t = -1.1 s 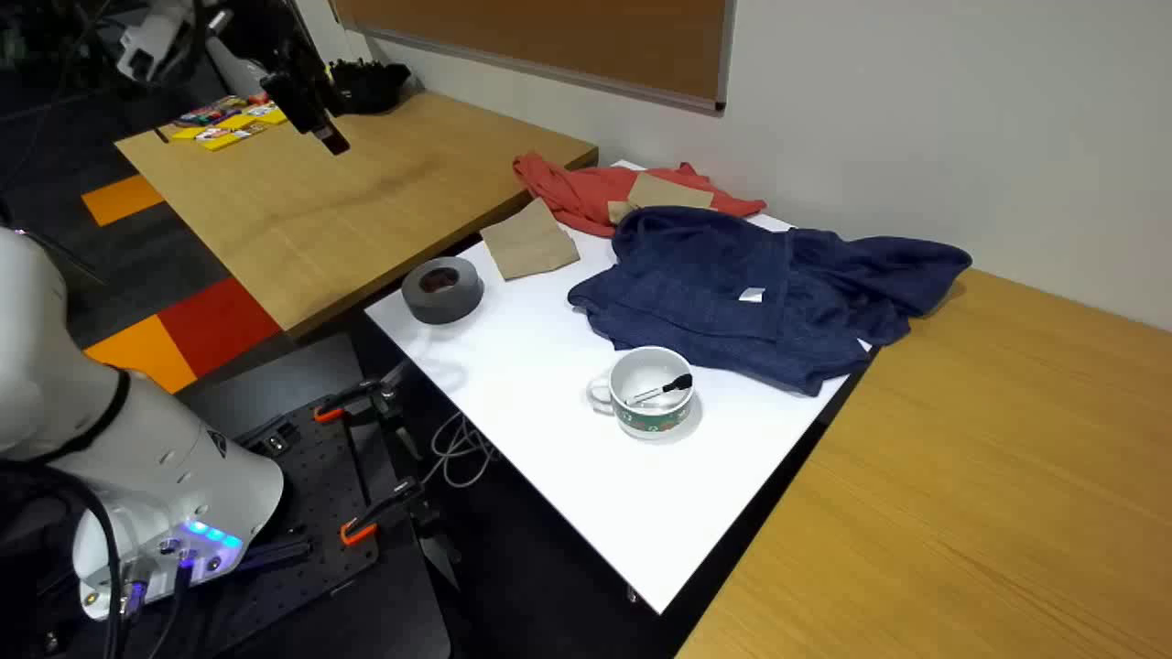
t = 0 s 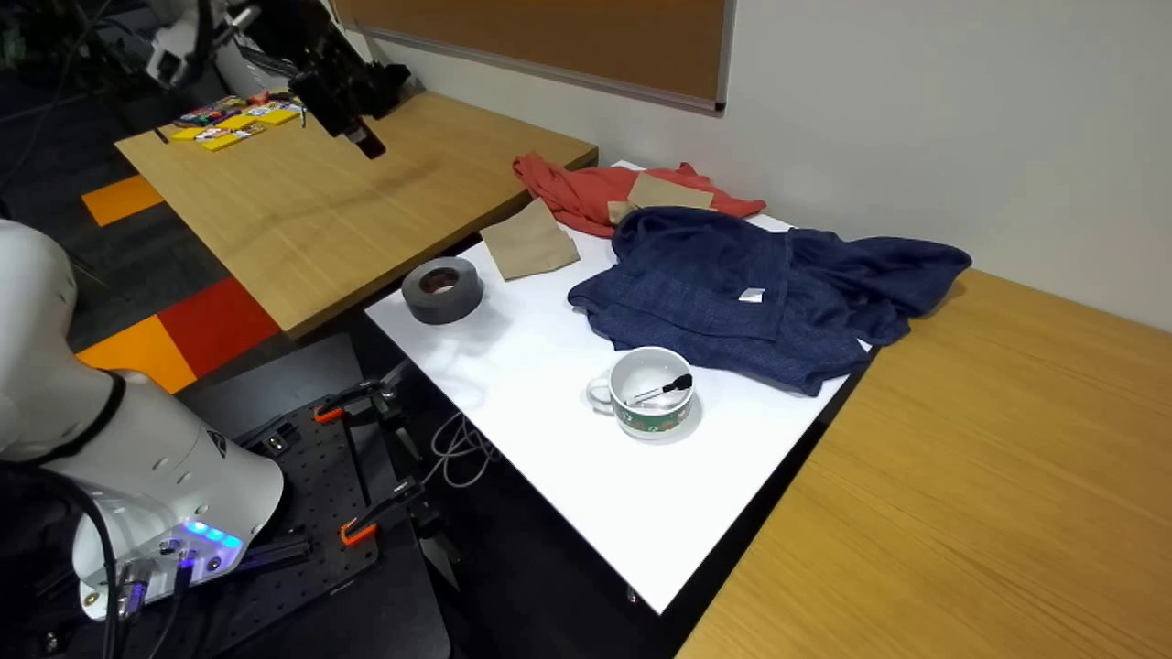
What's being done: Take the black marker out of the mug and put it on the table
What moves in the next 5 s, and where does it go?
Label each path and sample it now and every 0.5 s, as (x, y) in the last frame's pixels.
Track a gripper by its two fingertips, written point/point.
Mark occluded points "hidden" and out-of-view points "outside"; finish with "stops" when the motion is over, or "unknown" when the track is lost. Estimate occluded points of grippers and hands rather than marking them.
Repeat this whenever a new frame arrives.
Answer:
gripper: (382, 151)/(385, 115) (464, 190)/(472, 151) (520, 260)/(531, 217) (542, 291)/(553, 248) (543, 293)/(554, 249) (568, 325)/(577, 280) (599, 357)/(609, 311) (621, 367)/(626, 339) (638, 380)/(645, 352) (650, 393)/(657, 367) (661, 403)/(667, 381)

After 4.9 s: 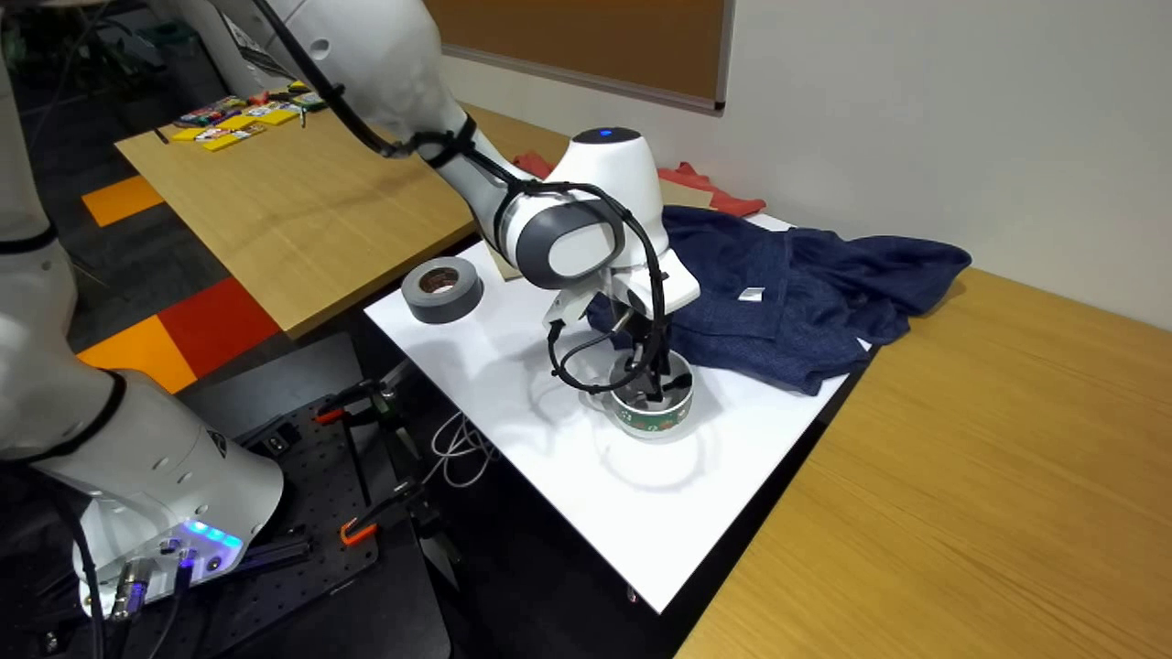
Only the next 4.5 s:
black marker: (659, 390) (660, 391) (665, 377) (665, 331) (621, 286) (578, 296) (569, 328) (562, 359) (565, 368) (568, 375)
gripper: (657, 400)/(664, 375) (667, 401)/(669, 396) (677, 383)/(678, 378) (677, 337)/(678, 331) (631, 289)/(630, 284) (588, 293)/(587, 289) (572, 336)/(570, 332) (572, 359)/(570, 355) (578, 360)/(567, 344) (585, 351)/(564, 321)

